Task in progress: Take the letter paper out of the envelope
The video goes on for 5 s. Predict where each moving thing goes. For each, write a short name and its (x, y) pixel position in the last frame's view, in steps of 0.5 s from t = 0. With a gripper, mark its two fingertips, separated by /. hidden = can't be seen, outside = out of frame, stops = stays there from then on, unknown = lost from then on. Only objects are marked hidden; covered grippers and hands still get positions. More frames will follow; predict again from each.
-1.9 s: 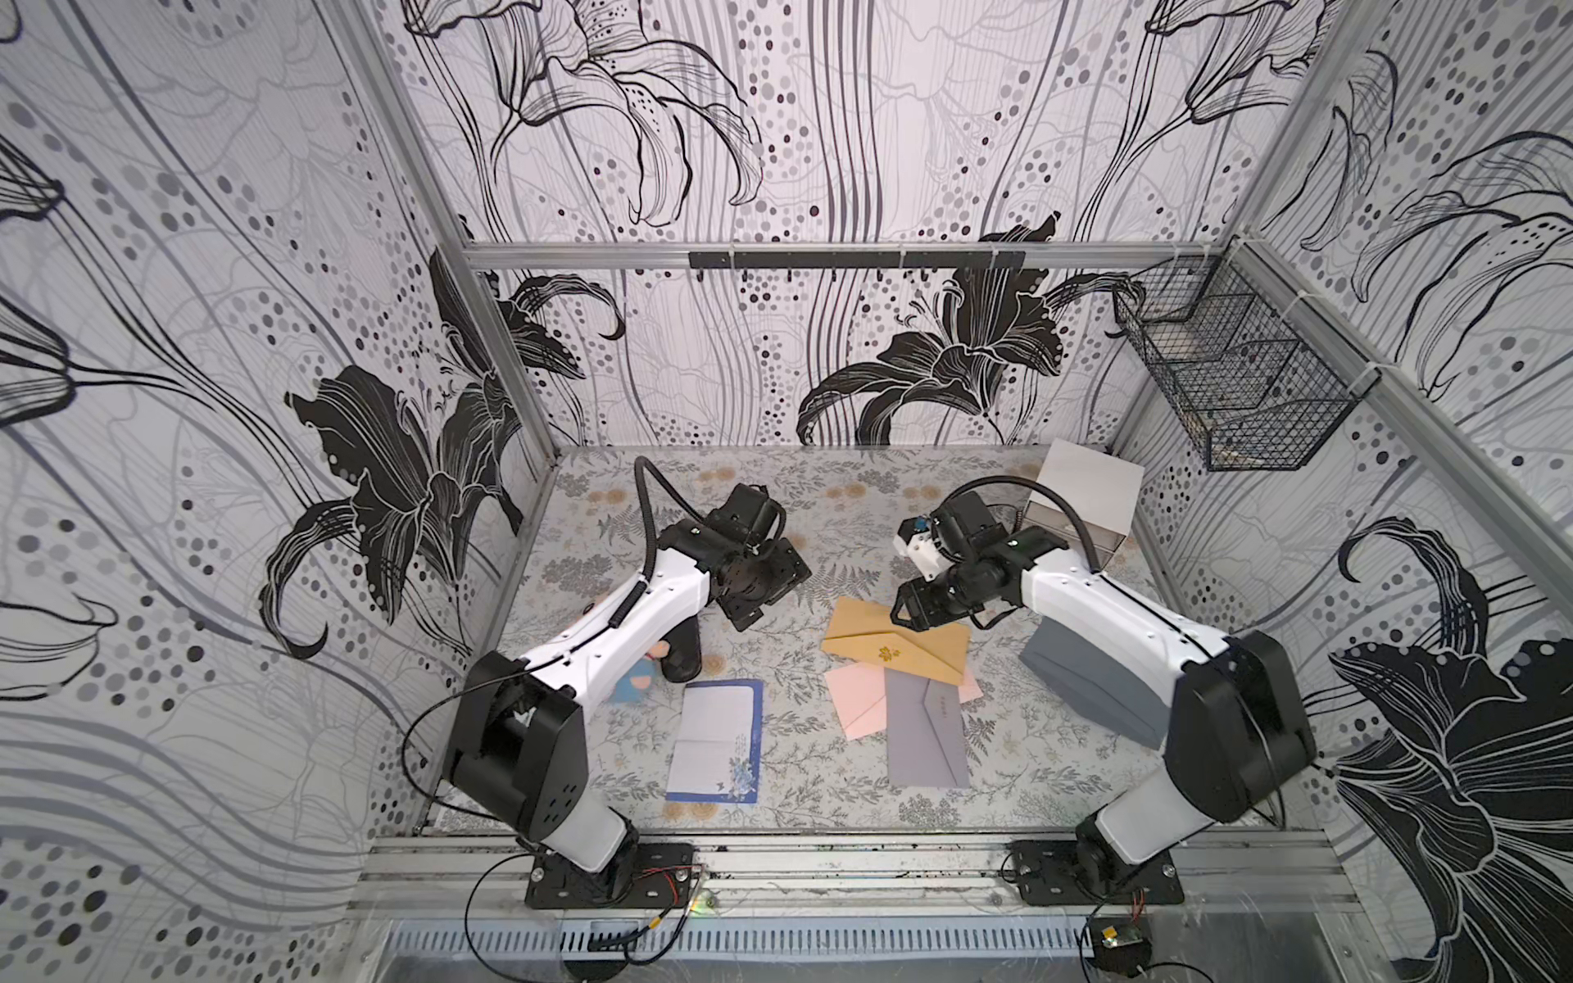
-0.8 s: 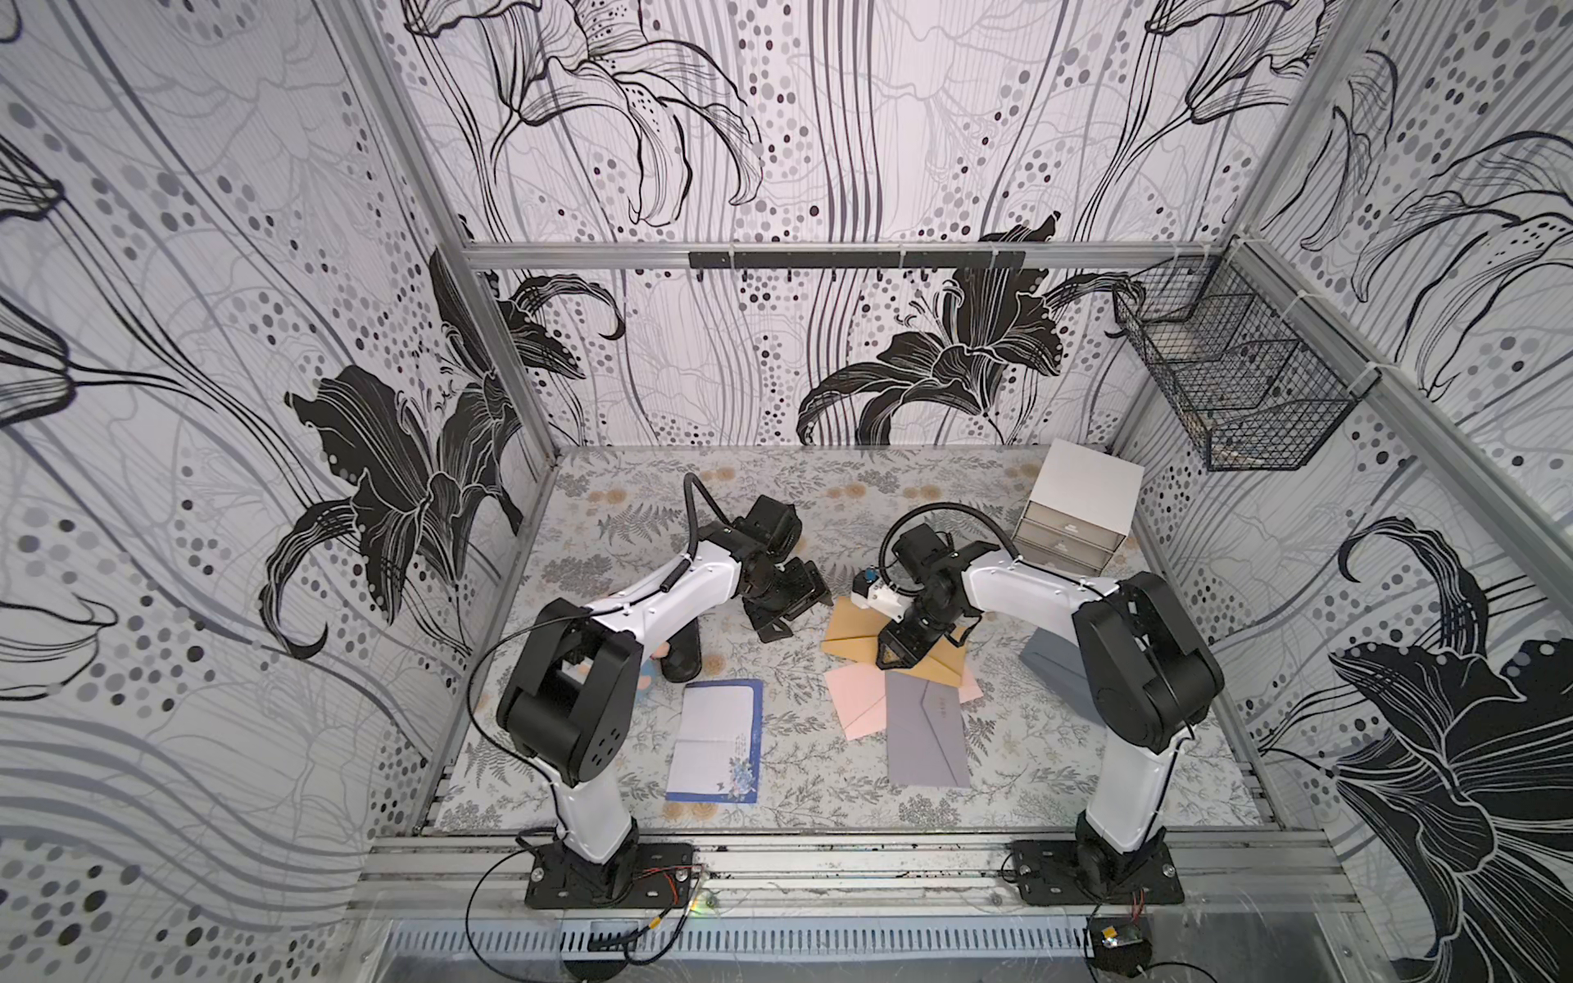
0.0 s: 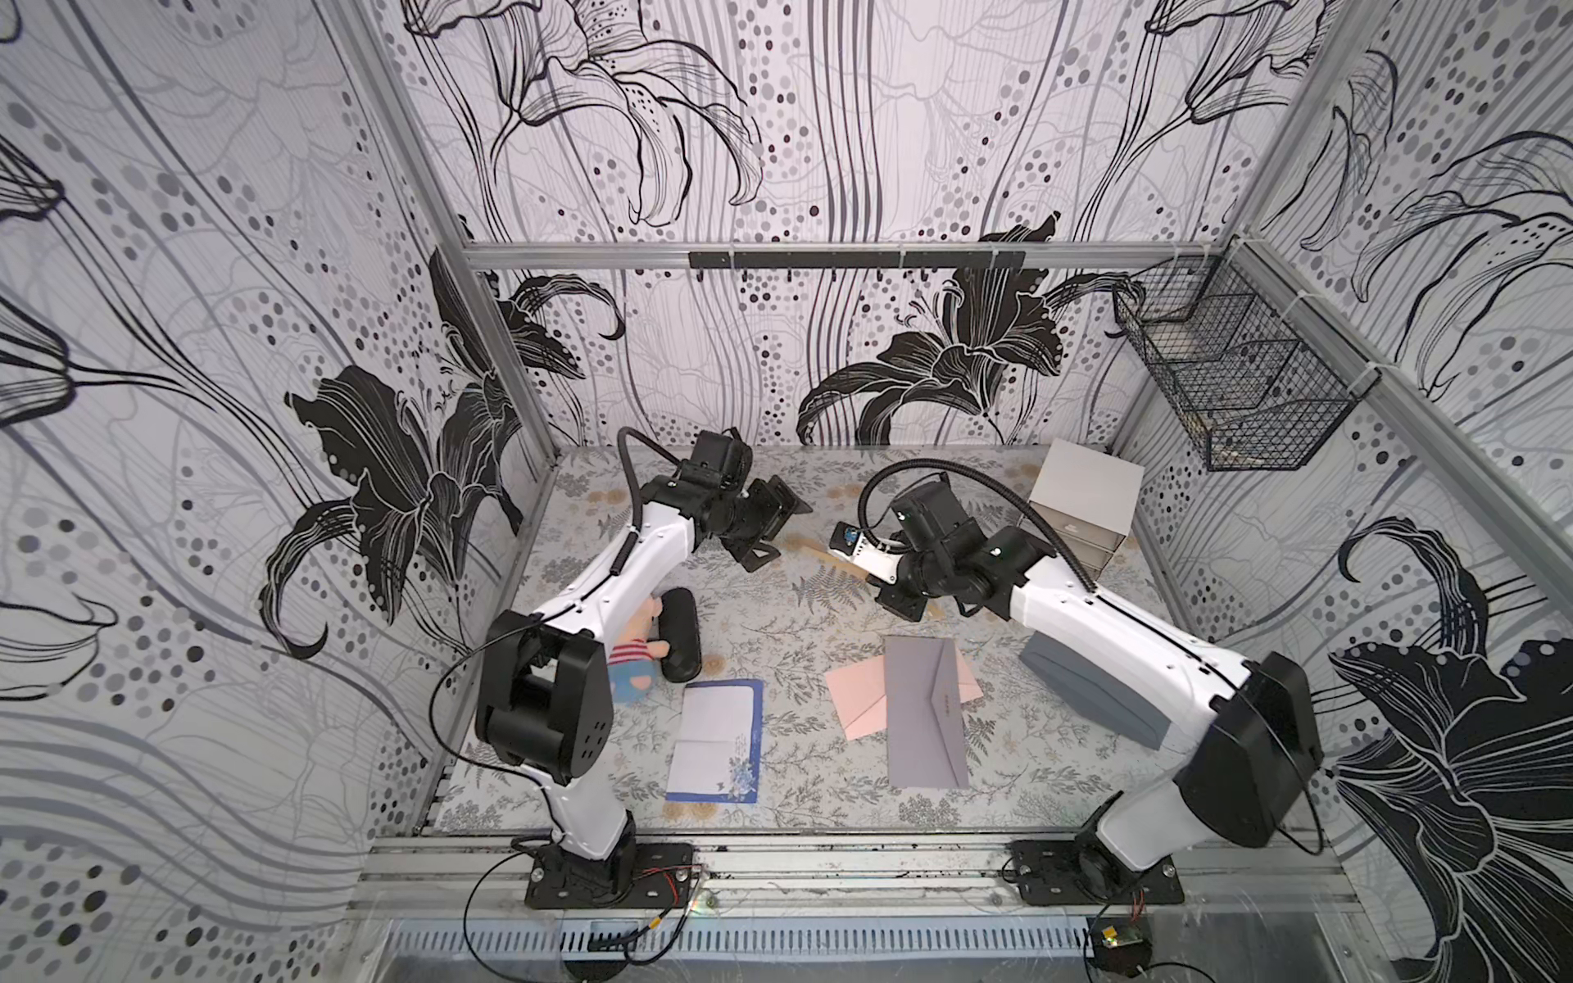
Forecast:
orange-brown envelope: (868, 575) (858, 555) (850, 533) (857, 517) (842, 450) (850, 463) (853, 474) (922, 428) (880, 488) (858, 519) (849, 518)
white letter paper with blue border: hidden hidden hidden hidden (838, 447) (847, 466) (850, 474) (919, 431) (886, 490) (866, 520) (857, 520)
robot's left gripper: (780, 553)/(809, 511) (783, 551)/(799, 503) (799, 550)/(807, 518) (807, 502)/(807, 501) (787, 423)/(788, 422) (799, 445)/(800, 444) (801, 453)/(801, 452) (785, 455)/(796, 425) (804, 482)/(818, 457) (818, 502)/(826, 477) (818, 517)/(824, 492)
robot's right gripper: (871, 581)/(871, 580) (872, 569)/(872, 569) (855, 552)/(855, 551) (853, 569)/(861, 542) (893, 520)/(943, 540) (870, 498)/(881, 542) (861, 492)/(862, 498) (928, 444)/(928, 444) (897, 486)/(897, 486) (877, 515)/(877, 515) (868, 505)/(869, 505)

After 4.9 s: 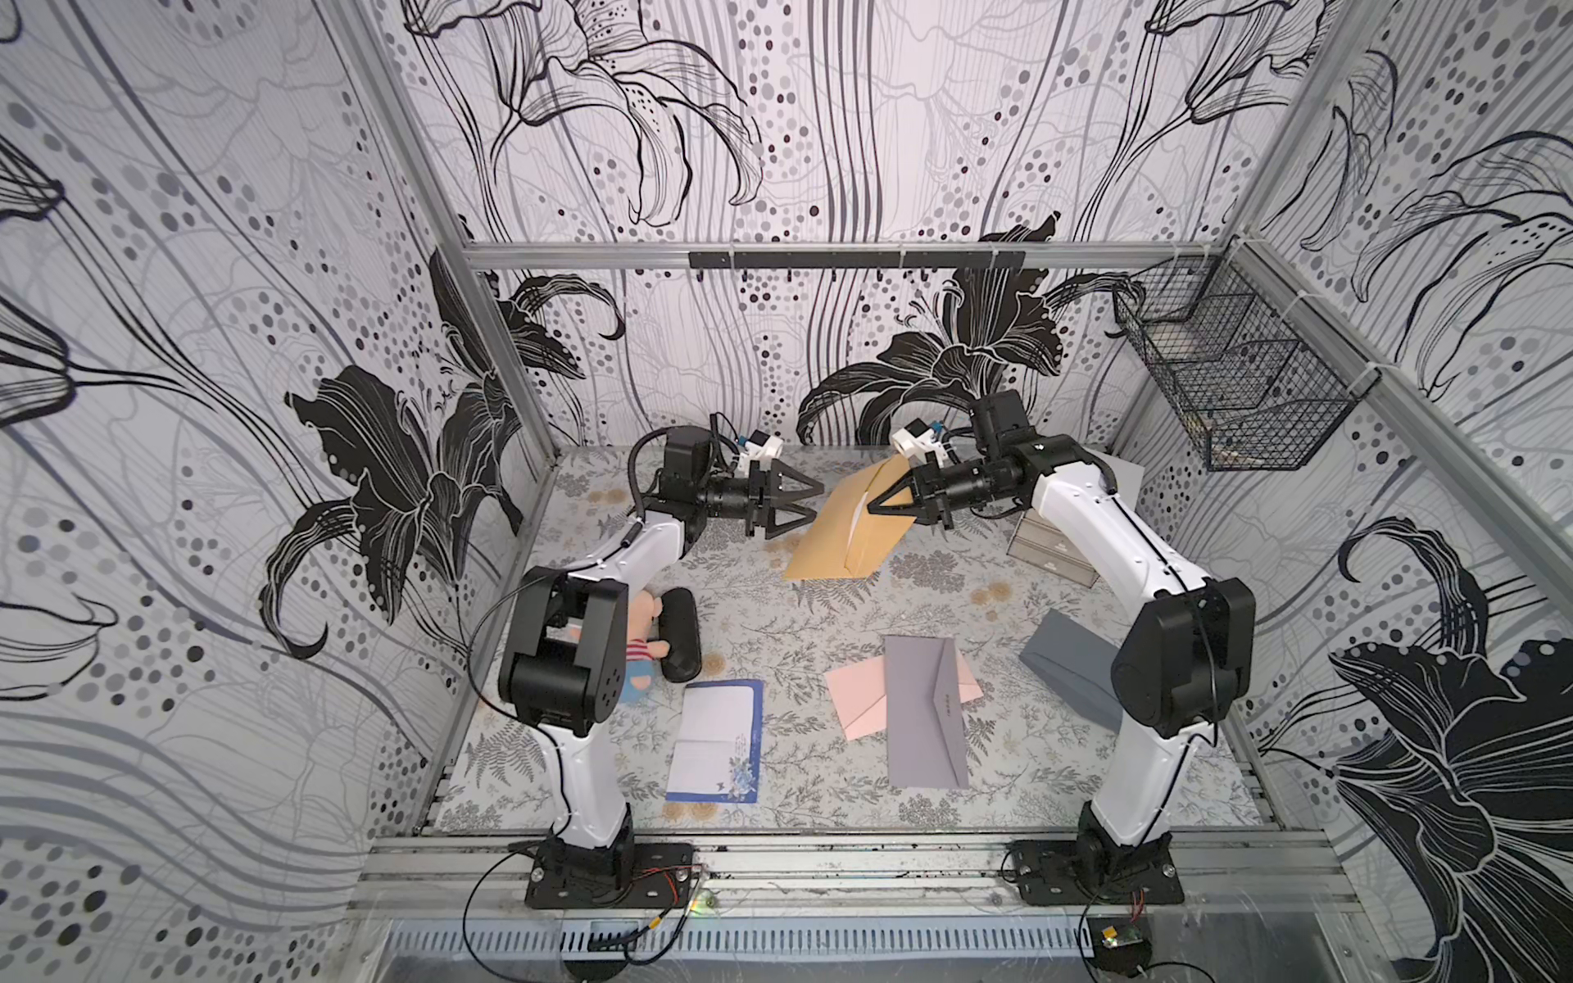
orange-brown envelope: (850, 519) (838, 511) (836, 499) (837, 483) (842, 477) (848, 477) (872, 460) (886, 446) (866, 455) (856, 460) (853, 464)
white letter paper with blue border: (858, 521) (850, 514) (850, 501) (852, 484) (855, 476) (859, 475) (880, 458) (891, 446) hidden hidden hidden
robot's left gripper: (818, 515)/(824, 490) (817, 517)/(822, 499) (821, 486)/(821, 485) (828, 469)/(828, 468) (824, 464)/(824, 463) (824, 466)/(825, 465) (802, 481)/(818, 454) (856, 467)/(876, 450) (860, 474)/(878, 460) (852, 477)/(864, 470) (855, 474)/(857, 472)
robot's right gripper: (870, 507)/(870, 507) (859, 503)/(859, 503) (854, 501)/(862, 512) (863, 507)/(873, 523) (847, 504)/(853, 521) (850, 501)/(850, 502) (877, 496)/(877, 497) (907, 480)/(908, 480) (886, 494)/(886, 494) (875, 503)/(875, 503) (874, 506)/(874, 506)

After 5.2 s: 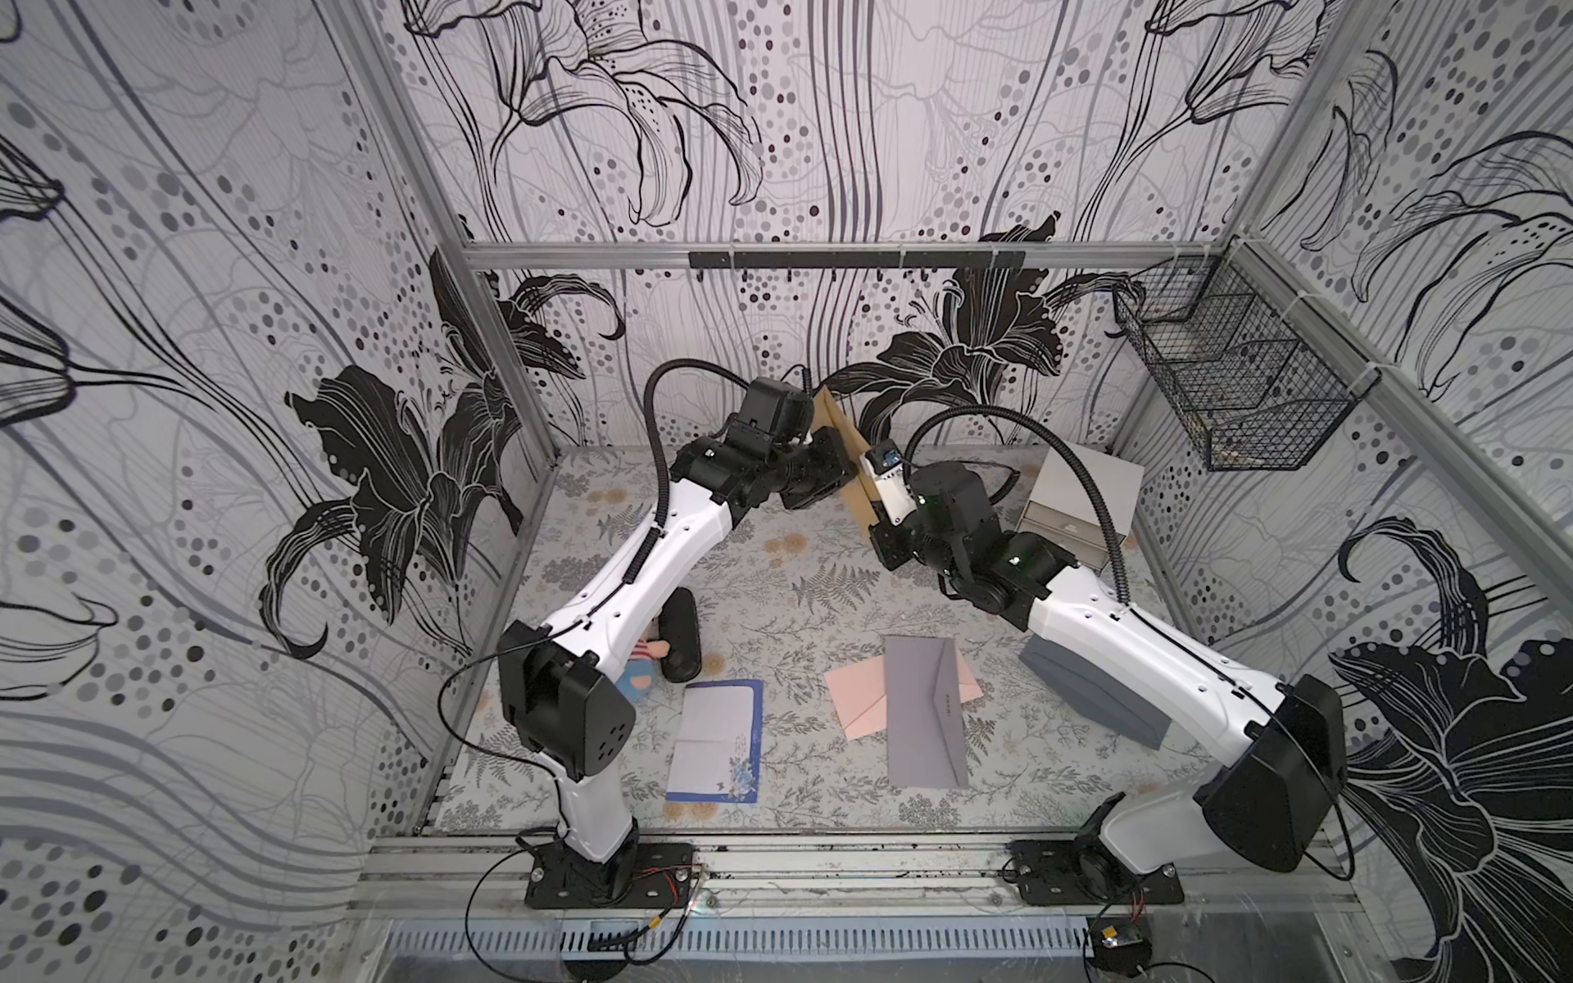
orange-brown envelope: (853, 464) (873, 476) (893, 488) (926, 535) (945, 556) stops
white letter paper with blue border: hidden hidden (880, 447) (867, 461) (861, 492) (860, 496) (853, 488) (865, 492) (875, 494) stops
robot's right gripper: (874, 507)/(874, 506) (870, 525)/(870, 525) (891, 521)/(891, 521) (926, 569)/(926, 569) (953, 576)/(954, 578) (963, 578)/(990, 591) (966, 506)/(991, 530) (907, 500)/(917, 529) (893, 500)/(901, 527) (891, 497)/(896, 517) (883, 501)/(886, 516)

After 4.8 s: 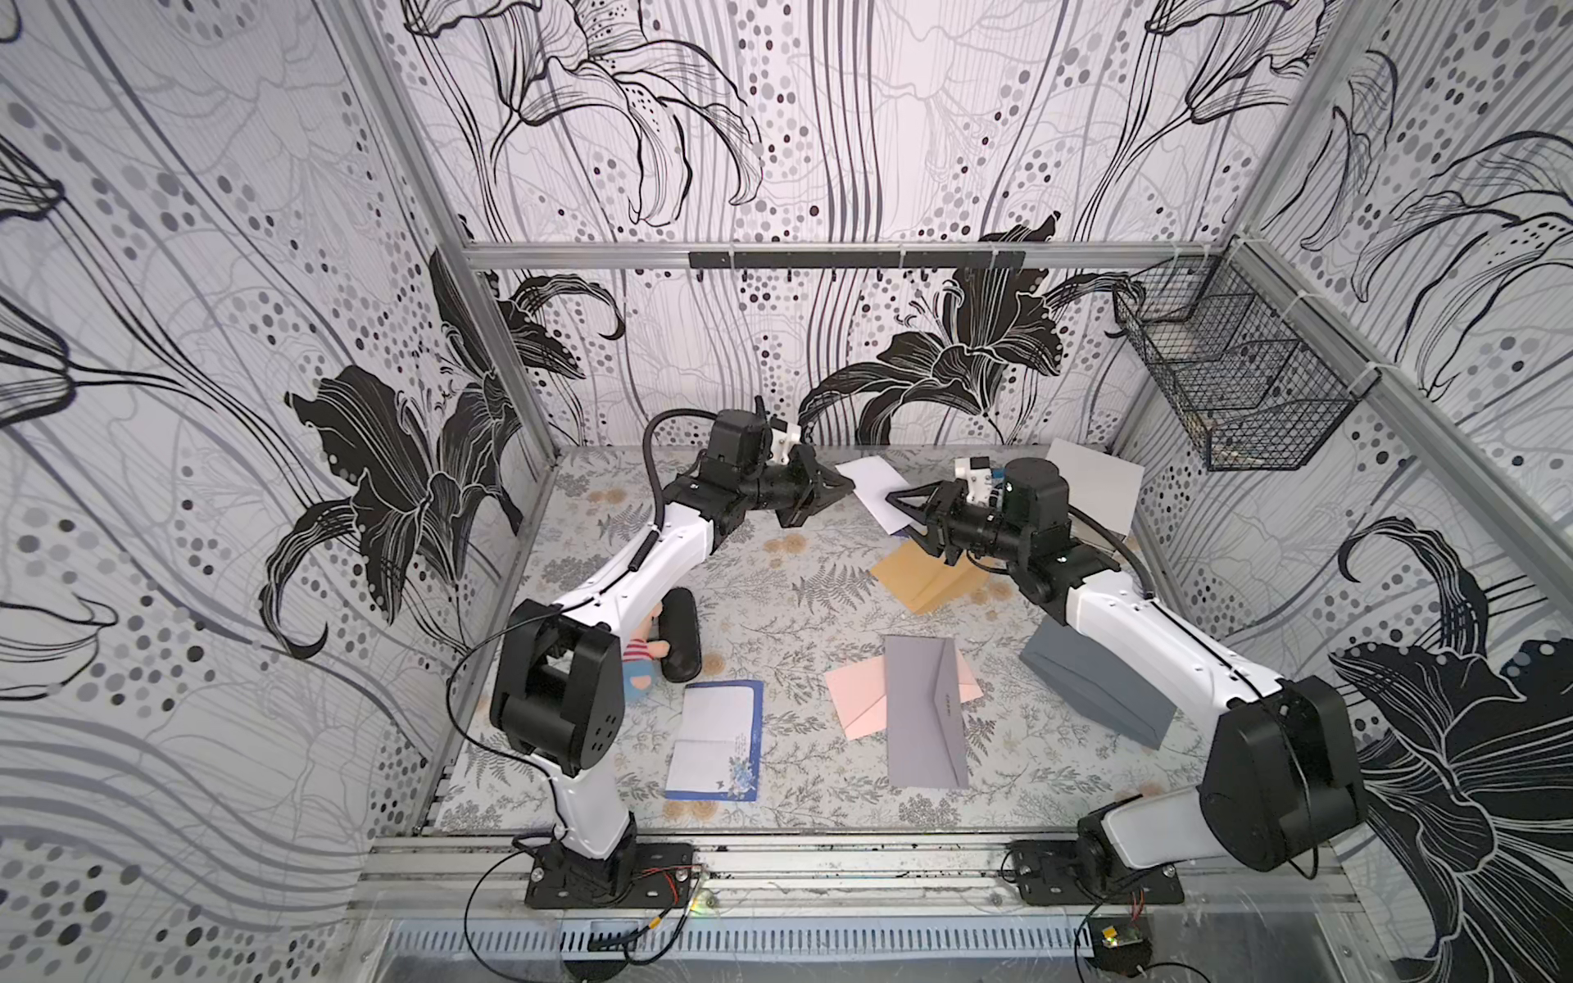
white letter paper with blue border: (880, 494) (887, 484) (882, 491) (876, 498) (871, 503) (866, 508) (854, 510) (834, 514) hidden hidden (654, 516)
robot's left gripper: (854, 488)/(855, 487) (858, 486)/(858, 485) (814, 476)/(834, 450) (817, 477)/(829, 464) (841, 482)/(841, 471) (848, 498)/(851, 491) (846, 496)/(848, 493) (844, 490)/(845, 490) (763, 487)/(764, 486) (677, 515)/(678, 515) (659, 507)/(660, 508)
robot's right gripper: (888, 497)/(892, 514) (879, 506)/(880, 511) (882, 480)/(882, 480) (888, 501)/(888, 501) (882, 496)/(882, 497) (885, 495)/(885, 495) (887, 504)/(887, 504) (896, 504)/(900, 507) (940, 511)/(957, 519) (929, 542)/(947, 547) (924, 534)/(942, 539)

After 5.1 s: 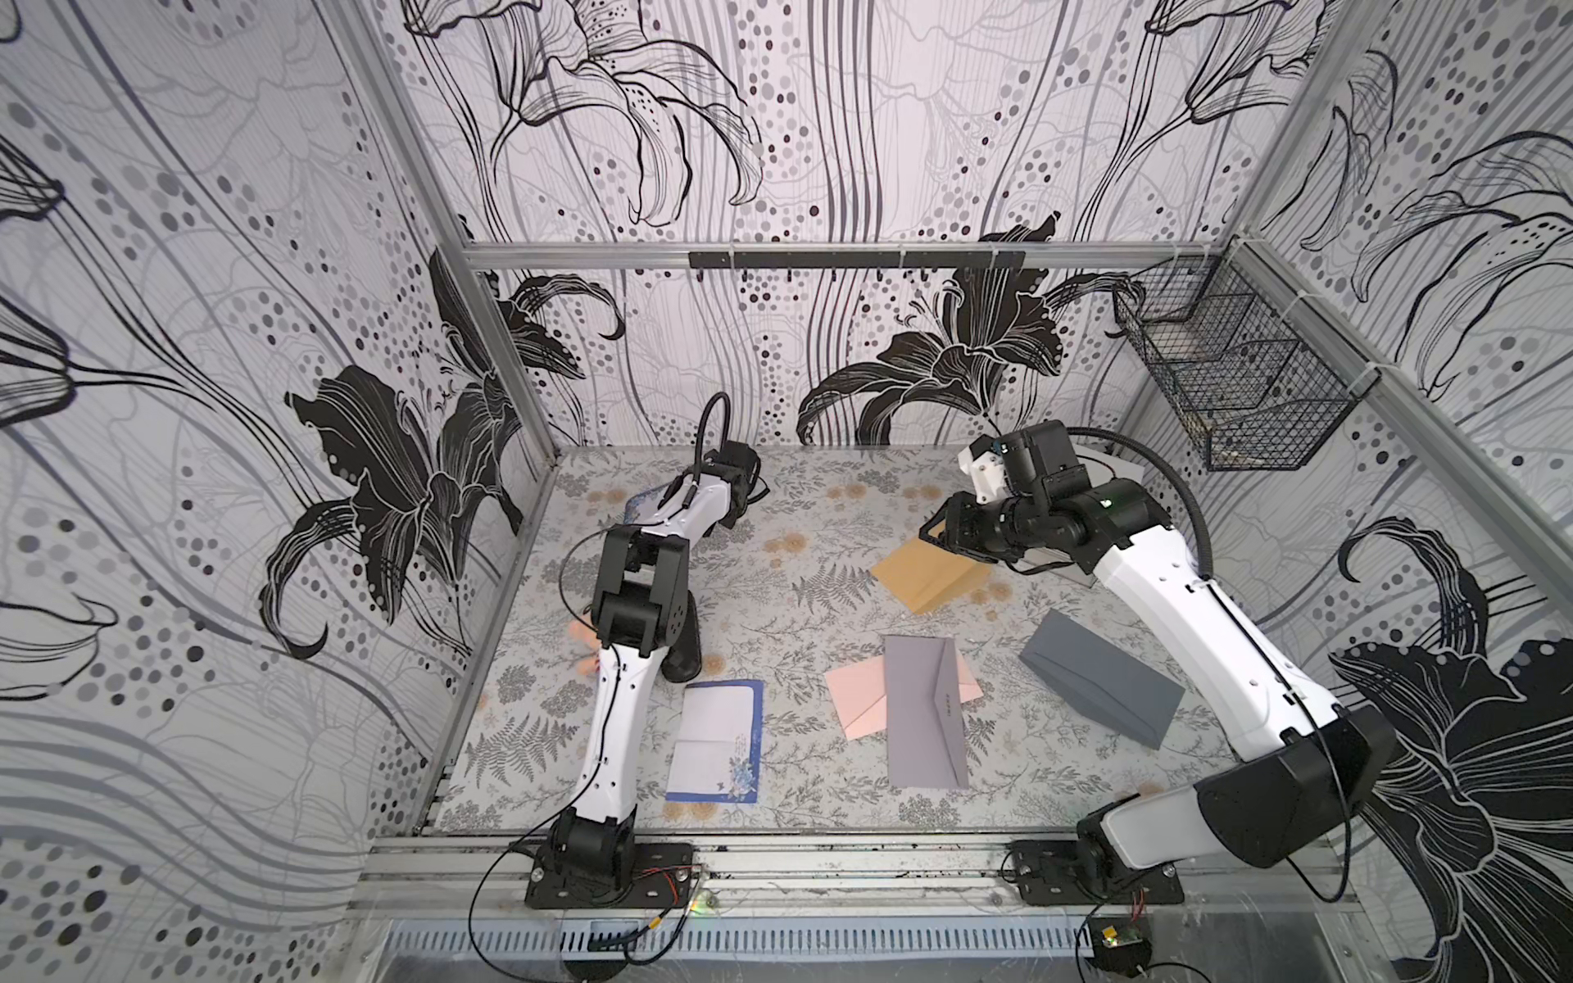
white letter paper with blue border: (654, 516) (614, 548) (605, 560) stops
lavender-gray envelope: (924, 710) (924, 710) (924, 710) (924, 710) (924, 710) (924, 710) (924, 710) (924, 710) (924, 710) (920, 702) (923, 572)
robot's left gripper: (656, 512)/(657, 512) (630, 545)/(631, 546) (619, 554)/(620, 555) (609, 549)/(625, 558) (606, 533)/(645, 547) (629, 521)/(677, 529) (785, 536)/(820, 524) (800, 660)/(832, 643) (797, 670)/(827, 653) (802, 657)/(836, 640) (806, 569)/(844, 547)
robot's right gripper: (921, 534)/(939, 539) (906, 533)/(923, 540) (901, 535)/(919, 542) (895, 533)/(917, 541) (891, 534)/(916, 543) (904, 539)/(931, 549) (917, 650)/(952, 643) (929, 723)/(961, 711) (934, 724)/(957, 717) (951, 700)/(952, 700) (951, 558)/(952, 558)

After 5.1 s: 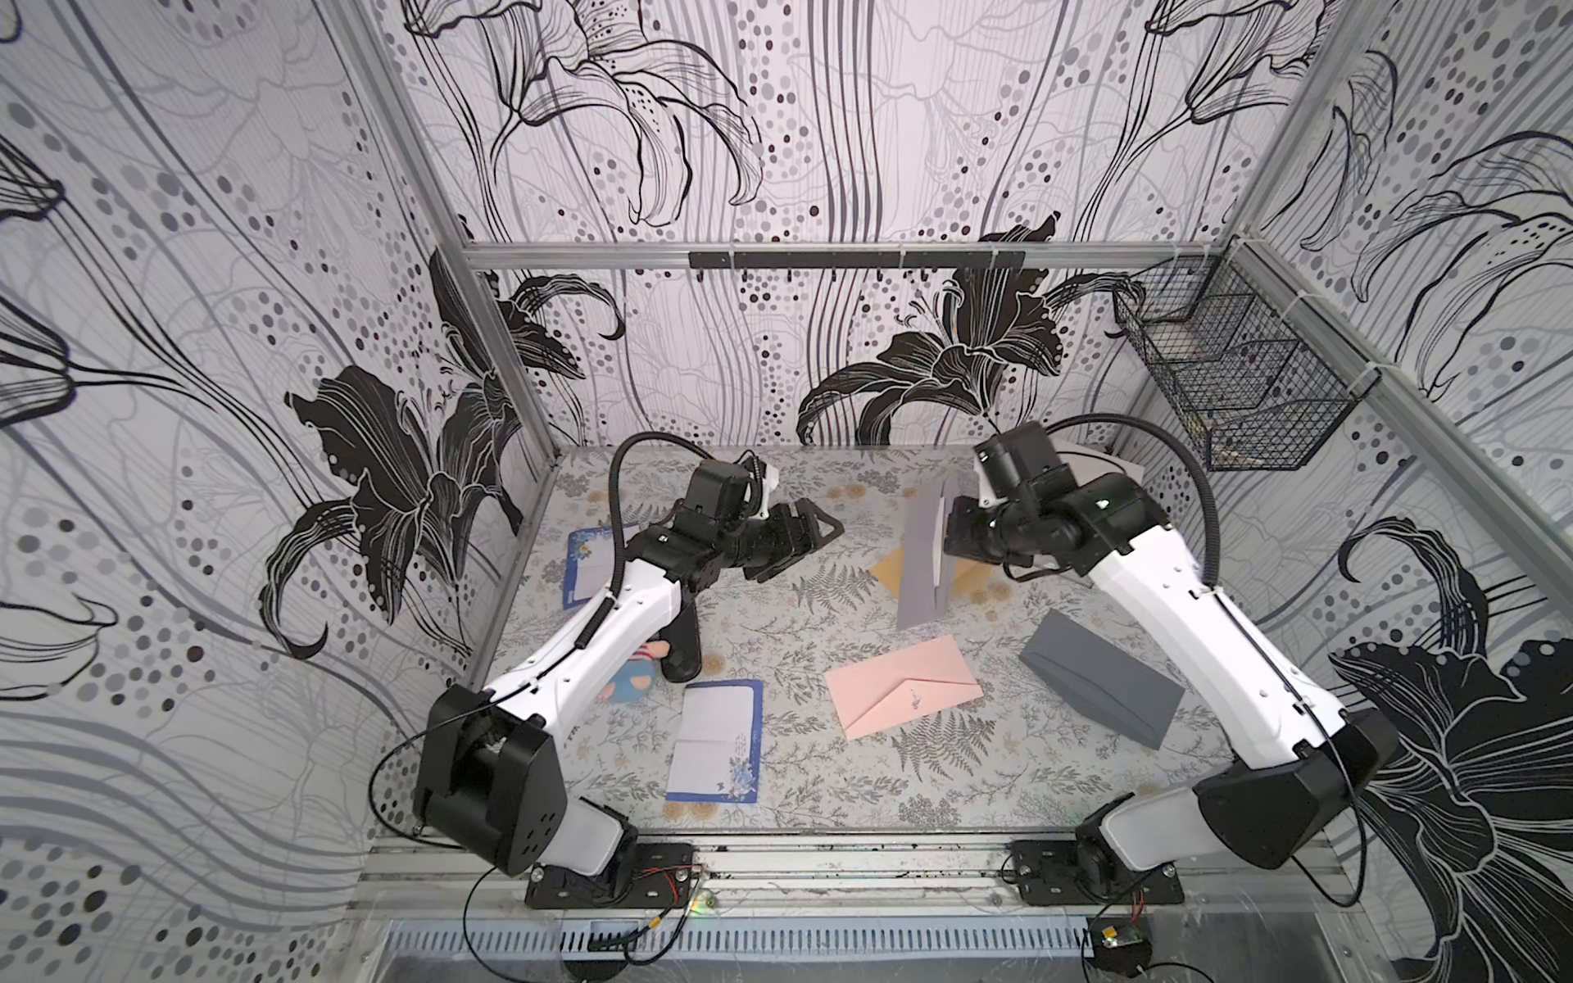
lavender-gray envelope: (924, 553) (892, 493) (878, 489) (866, 475) (871, 467) (878, 459) (883, 457) (891, 463) (910, 473) (925, 470) (902, 472)
cream letter paper: (936, 546) (901, 485) (886, 480) (882, 470) (890, 463) (897, 456) (903, 451) (909, 456) (924, 467) (932, 465) (909, 472)
robot's left gripper: (809, 556)/(846, 534) (822, 537)/(855, 519) (835, 510)/(853, 492) (843, 469)/(843, 469) (858, 461)/(858, 460) (864, 453)/(864, 452) (865, 449)/(865, 448) (870, 453)/(870, 453) (856, 488)/(869, 465) (847, 466)/(874, 443) (885, 496)/(913, 481)
robot's right gripper: (953, 539)/(953, 539) (931, 473)/(931, 473) (916, 468)/(916, 469) (915, 471)/(915, 471) (916, 488)/(921, 507) (916, 495)/(919, 518) (908, 488)/(910, 510) (911, 488)/(911, 500) (920, 506)/(920, 506) (934, 506)/(935, 506) (909, 515)/(910, 515)

